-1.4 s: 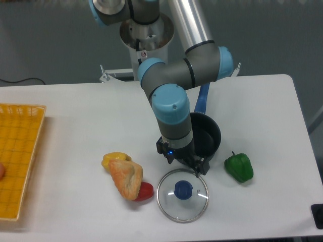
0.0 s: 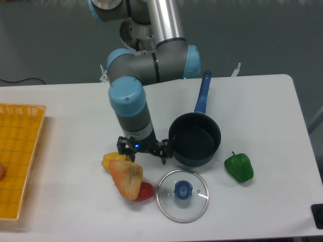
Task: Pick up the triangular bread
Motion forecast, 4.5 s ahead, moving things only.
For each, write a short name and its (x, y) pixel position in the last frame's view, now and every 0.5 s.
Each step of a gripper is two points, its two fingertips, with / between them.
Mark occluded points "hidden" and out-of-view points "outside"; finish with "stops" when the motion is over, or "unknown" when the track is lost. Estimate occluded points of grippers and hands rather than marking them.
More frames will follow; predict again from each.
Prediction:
triangular bread: (127, 179) (127, 179) (127, 179) (127, 179) (127, 179) (127, 180) (128, 180) (129, 178) (130, 172) (131, 167)
gripper: (163, 161)/(134, 160) (151, 164)/(122, 167) (142, 170)/(113, 174) (137, 173)/(109, 176) (135, 174)/(109, 177) (134, 176)/(112, 178) (125, 177)/(122, 177) (126, 176)/(122, 176) (128, 166)/(124, 166) (132, 159)/(128, 158)

